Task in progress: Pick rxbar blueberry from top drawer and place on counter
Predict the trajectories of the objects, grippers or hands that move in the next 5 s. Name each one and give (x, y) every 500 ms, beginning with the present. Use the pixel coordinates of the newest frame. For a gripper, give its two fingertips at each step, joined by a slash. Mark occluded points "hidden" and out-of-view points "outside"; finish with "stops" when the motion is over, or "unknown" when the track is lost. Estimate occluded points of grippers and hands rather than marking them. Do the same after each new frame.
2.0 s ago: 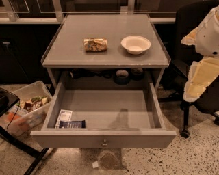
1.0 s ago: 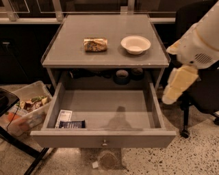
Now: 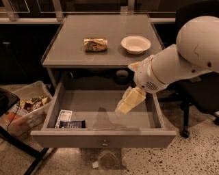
robot gripper with yellow fingers: (118, 113)/(129, 66) (117, 112)/(127, 67) (111, 110)/(122, 70) (99, 114)/(108, 77) (88, 118)/(93, 83) (87, 117)/(92, 83) (82, 118)/(88, 83) (75, 121)/(82, 87) (69, 124)/(77, 91) (71, 127)/(79, 94) (72, 129)/(80, 97)

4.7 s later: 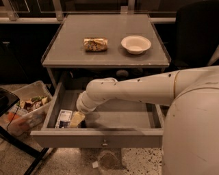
dark blue rxbar blueberry: (72, 125) (72, 125) (72, 125) (72, 125) (72, 126) (72, 125) (72, 125) (73, 123) (74, 122) (77, 120) (82, 112)
robot gripper with yellow fingers: (71, 128)/(80, 95) (72, 129)/(79, 98) (73, 130)/(79, 100) (73, 131)/(79, 105) (73, 132)/(77, 112) (71, 131)/(75, 116) (69, 130)/(74, 119) (69, 128)/(74, 117) (70, 128)/(74, 117) (74, 126)/(78, 115) (79, 118)/(82, 107)

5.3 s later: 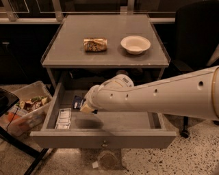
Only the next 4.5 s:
dark blue rxbar blueberry: (85, 105) (83, 96) (81, 86) (82, 70) (82, 54) (87, 48) (90, 50) (92, 52) (94, 52) (94, 54)
robot gripper with yellow fingers: (83, 110)/(86, 99) (80, 101)/(83, 89) (78, 92)/(81, 79) (81, 77)/(83, 63) (81, 60)/(81, 46) (86, 54)/(87, 41) (89, 56)/(90, 44) (91, 58)/(92, 46) (93, 57)/(93, 45) (94, 59)/(98, 36)

